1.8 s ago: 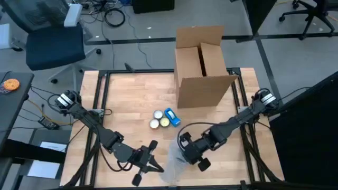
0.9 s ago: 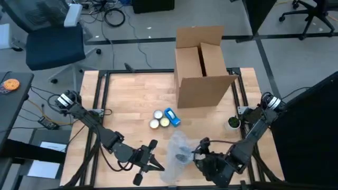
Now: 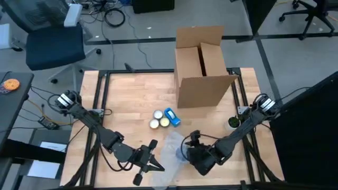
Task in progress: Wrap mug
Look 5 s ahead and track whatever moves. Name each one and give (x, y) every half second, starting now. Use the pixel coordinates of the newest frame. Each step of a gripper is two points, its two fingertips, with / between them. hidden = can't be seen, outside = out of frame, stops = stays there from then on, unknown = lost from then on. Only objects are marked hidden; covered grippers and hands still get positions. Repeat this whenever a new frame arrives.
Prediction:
bubble wrap sheet: (171, 160) (170, 161) (173, 161) (173, 161) (173, 161) (173, 161) (173, 161) (174, 161) (175, 159) (176, 158) (178, 157)
left gripper: (165, 169)/(164, 170) (165, 169)/(164, 170) (164, 170)/(164, 172) (164, 179)/(163, 185) (164, 189)/(161, 189) outside outside (172, 188)/(175, 189) (171, 178)/(172, 179) (170, 167)/(170, 168) (173, 159)/(174, 160)
right gripper: (185, 151)/(186, 158) (181, 150)/(182, 159) (187, 150)/(189, 161) (186, 149)/(187, 160) (186, 149)/(187, 160) (186, 149)/(187, 160) (186, 149)/(187, 160) (186, 149)/(187, 160) (188, 149)/(189, 160) (192, 153)/(193, 164) (189, 160)/(191, 168)

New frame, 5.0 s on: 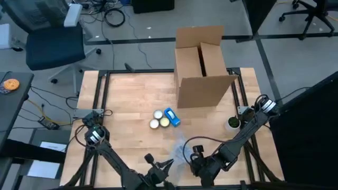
left gripper: (173, 159)/(174, 160) (174, 157)/(174, 158) (171, 155)/(172, 156) (168, 156)/(169, 157) (165, 162)/(166, 163) (166, 168)/(166, 169) (167, 165)/(168, 166) (168, 163)/(169, 164) (173, 157)/(174, 158) stops
right gripper: (189, 160)/(191, 168) (186, 159)/(189, 167) (188, 159)/(190, 167) (184, 156)/(185, 162) (178, 148)/(176, 154) (177, 150)/(177, 157) (182, 157)/(184, 164) (182, 163)/(185, 168) (183, 169)/(184, 171) (182, 171)/(183, 172) (180, 171)/(181, 173)

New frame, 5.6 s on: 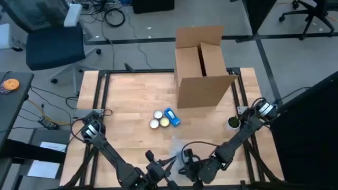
bubble wrap sheet: (182, 161) (182, 161) (183, 161) (183, 161) (183, 161) (182, 161) (182, 160) (182, 158) (184, 152) (186, 143) (185, 141)
left gripper: (176, 156)/(176, 157) (177, 154)/(178, 155) (180, 150)/(181, 152) (181, 149)/(183, 151) (180, 146)/(184, 151) (177, 149)/(181, 154) (172, 154)/(176, 161) (164, 158)/(168, 165) (162, 154)/(165, 161) (172, 144)/(174, 150) (170, 139)/(170, 145)
right gripper: (178, 172)/(178, 173) (181, 170)/(182, 172) (187, 169)/(188, 171) (190, 167)/(190, 169) (191, 166)/(192, 167) (189, 164)/(189, 166) (184, 163)/(185, 164) (182, 159)/(182, 161) (183, 151)/(184, 152) (186, 141)/(187, 142) (185, 138)/(186, 140)

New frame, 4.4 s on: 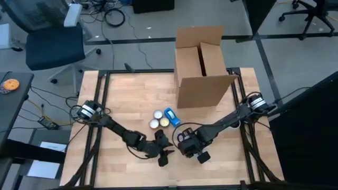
bubble wrap sheet: (186, 144) (185, 141) (184, 141) (189, 148) (192, 155) (194, 159) stops
left gripper: (173, 145)/(175, 151) (170, 139)/(170, 145) (171, 137)/(171, 142) (175, 137)/(174, 144) (177, 147)/(175, 153) (178, 153)/(176, 159) (175, 152)/(174, 158) (170, 149)/(169, 156) (168, 148)/(167, 155) (172, 151)/(172, 158) (178, 150)/(177, 157)
right gripper: (186, 141)/(187, 143) (185, 138)/(186, 140) (185, 137)/(186, 139) (190, 147)/(191, 148) (191, 155)/(193, 156) (192, 160)/(194, 161) (192, 160)/(193, 162) (189, 160)/(191, 162) stops

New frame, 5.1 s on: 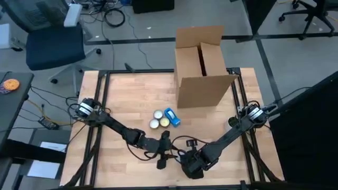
bubble wrap sheet: (192, 160) (192, 160) (191, 160) (191, 159) (185, 153) (180, 148) (180, 147) (182, 147) (182, 147) (180, 148) (186, 149)
left gripper: (179, 150)/(178, 157) (178, 151)/(177, 158) (177, 151)/(177, 158) (174, 148)/(173, 156) (159, 139)/(159, 146) (154, 135)/(154, 143) stops
right gripper: (189, 158)/(190, 160) (186, 157)/(187, 159) (183, 155)/(183, 156) (186, 157)/(187, 159) (182, 152)/(183, 154) (177, 148)/(178, 150) (177, 146)/(177, 148) (179, 146)/(180, 147) (180, 146)/(180, 147) (178, 146)/(178, 148) (186, 144)/(185, 148)

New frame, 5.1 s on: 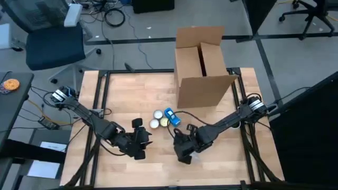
left gripper: (152, 135)/(153, 142) (152, 135)/(153, 142) (152, 135)/(153, 142) (152, 135)/(153, 142) (152, 134)/(152, 142) (152, 134)/(152, 141) (152, 134)/(152, 141) (155, 136)/(155, 143) (159, 140)/(159, 146) (162, 141)/(162, 148) (163, 142)/(163, 148)

